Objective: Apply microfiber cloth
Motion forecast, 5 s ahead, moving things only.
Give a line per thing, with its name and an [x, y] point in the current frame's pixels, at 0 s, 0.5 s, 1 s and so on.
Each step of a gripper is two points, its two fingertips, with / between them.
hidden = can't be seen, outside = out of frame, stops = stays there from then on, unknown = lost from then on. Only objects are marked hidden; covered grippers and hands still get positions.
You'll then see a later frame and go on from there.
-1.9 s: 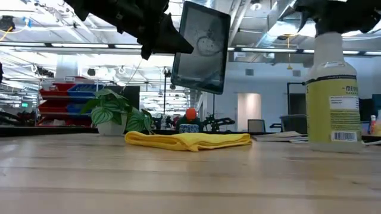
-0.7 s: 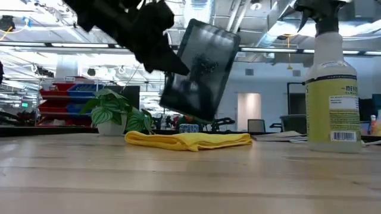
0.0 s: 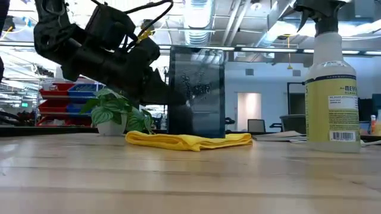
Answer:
tablet with teal back: [196, 93] [198, 93] [178, 93] [159, 93] [142, 90] [128, 85] [121, 87] [120, 90] [117, 99] [121, 95] [125, 92]
yellow microfiber cloth: [188, 141] [188, 141] [173, 139] [158, 137] [152, 136] [152, 136] [153, 136] [157, 135] [172, 131] [151, 102] [133, 78]
left gripper: [186, 102]/[183, 100] [188, 103]/[185, 101] [168, 104]/[165, 102] [148, 105]/[146, 103] [133, 99]/[131, 97] [120, 92]/[118, 90] [113, 92]/[111, 89] [112, 93]/[111, 91] [110, 102]/[108, 100] [114, 98]/[112, 97] [117, 95]/[115, 94]
right gripper: outside [165, 11]/[169, 13] [171, 25]/[175, 32] [176, 39]/[181, 50] [172, 59]/[178, 70] [157, 84]/[164, 92] [137, 112]/[146, 117] [140, 130]/[151, 135] [167, 123]/[175, 133] [142, 91]/[150, 97] [121, 66]/[128, 69]

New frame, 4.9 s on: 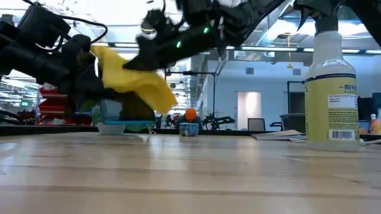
tablet with teal back: [125, 92] [127, 92] [125, 94] [125, 97] [128, 95] [129, 93] [126, 96] [126, 95] [126, 96] [125, 98] [124, 101]
yellow microfiber cloth: [135, 79] [126, 73] [131, 86] [137, 100] [141, 114] [140, 114] [139, 95] [132, 73] [130, 74] [135, 78] [141, 97]
right gripper: [123, 66]/[130, 69] [115, 65]/[123, 68] [117, 79]/[125, 81] [123, 90]/[131, 92] [127, 112]/[133, 114] [126, 111]/[132, 113] [126, 87]/[132, 89] [120, 67]/[127, 69] [116, 70]/[123, 72] [125, 74]/[131, 75] [130, 95]/[135, 96]

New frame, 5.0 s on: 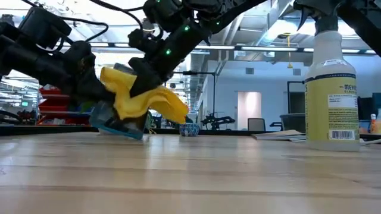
tablet with teal back: [124, 101] [133, 84] [131, 81] [132, 81] [131, 83] [131, 81] [131, 83] [130, 89] [129, 86] [128, 83] [128, 82]
yellow microfiber cloth: [141, 97] [135, 105] [136, 101] [152, 109] [157, 71] [132, 68] [136, 79] [152, 100] [147, 82] [141, 63] [154, 59]
left gripper: [117, 99]/[115, 97] [126, 80]/[123, 79] [124, 78]/[122, 77] [124, 78]/[122, 78] [124, 83]/[121, 81] [123, 79]/[121, 78] [123, 82]/[121, 81] [122, 86]/[120, 84] [123, 82]/[121, 81] [124, 79]/[121, 78] [124, 77]/[121, 76]
right gripper: [130, 95]/[135, 96] [119, 103]/[126, 104] [122, 98]/[128, 100] [140, 106]/[145, 109] [146, 68]/[151, 69] [116, 61]/[123, 63] [121, 74]/[128, 75] [139, 97]/[145, 98] [133, 71]/[139, 72] [127, 44]/[133, 47] [137, 41]/[146, 46]

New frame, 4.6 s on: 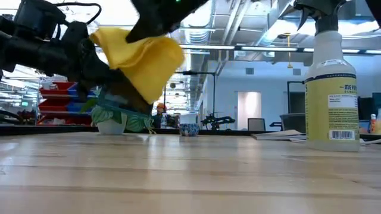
tablet with teal back: [128, 82] [127, 81] [127, 81] [126, 80] [126, 77] [126, 74] [127, 69] [129, 62] stops
yellow microfiber cloth: [140, 59] [157, 59] [175, 59] [192, 58] [171, 57] [155, 61] [152, 84] [153, 104] [191, 87] [157, 63] [158, 92]
left gripper: [124, 78]/[121, 77] [123, 76]/[121, 76] [123, 75]/[121, 75] [123, 73]/[120, 73] [123, 69]/[121, 69] [124, 66]/[122, 66] [125, 59]/[122, 59] [126, 48]/[123, 49] stops
right gripper: [126, 39]/[132, 42] [140, 42]/[150, 47] [155, 45]/[168, 52] [170, 48]/[187, 57] [155, 48]/[166, 53] [140, 52]/[146, 53] [130, 69]/[136, 71] [130, 93]/[136, 95] [168, 82]/[174, 84] [136, 48]/[143, 51] [139, 81]/[145, 83]

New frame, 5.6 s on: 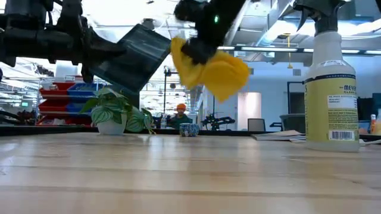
tablet with teal back: [131, 58] [130, 68] [130, 77] [129, 83] [127, 80] [127, 78] [133, 64] [137, 57] [136, 62] [134, 65] [133, 62]
yellow microfiber cloth: [210, 69] [201, 48] [191, 28] [185, 17] [171, 40] [203, 69] [206, 91] [202, 107] [207, 125] [208, 133] [208, 134]
left gripper: [127, 51]/[124, 51] [125, 59]/[123, 60] [124, 68]/[121, 68] [123, 73]/[121, 73] [121, 70]/[119, 70] [122, 65]/[120, 66] [127, 52]/[125, 52] [132, 46]/[129, 46] [132, 51]/[130, 51] [129, 53]/[126, 53] [125, 51]/[123, 51]
right gripper: [190, 61]/[196, 64] [182, 38]/[188, 40] [174, 15]/[180, 17] [167, 0]/[173, 1] [161, 27]/[168, 29] [185, 53]/[191, 54] [183, 73]/[188, 74] [179, 93]/[184, 95] [180, 111]/[187, 111] [177, 68]/[184, 71] [173, 38]/[181, 44]

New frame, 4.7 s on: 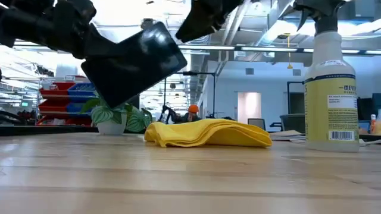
tablet with teal back: [133, 65] [133, 60] [133, 66] [133, 79] [133, 92] [128, 83] [123, 74] [122, 70] [123, 67] [125, 69] [129, 85]
left gripper: [127, 52]/[124, 53] [123, 50]/[121, 50] [126, 56]/[125, 52] [133, 67]/[133, 56] [141, 77]/[142, 61] [132, 78]/[144, 71] [123, 78]/[147, 81] [118, 75]/[146, 83] [116, 70]/[144, 82] [114, 73]/[139, 83] [119, 93]/[124, 86]
right gripper: [176, 36]/[183, 42] [171, 39]/[180, 46] [167, 44]/[175, 53] [164, 50]/[169, 60] [161, 56]/[164, 67] [158, 54]/[160, 63] [155, 51]/[157, 59] [152, 44]/[155, 52] [148, 37]/[153, 45] [148, 35]/[158, 46] [166, 49]/[183, 70]

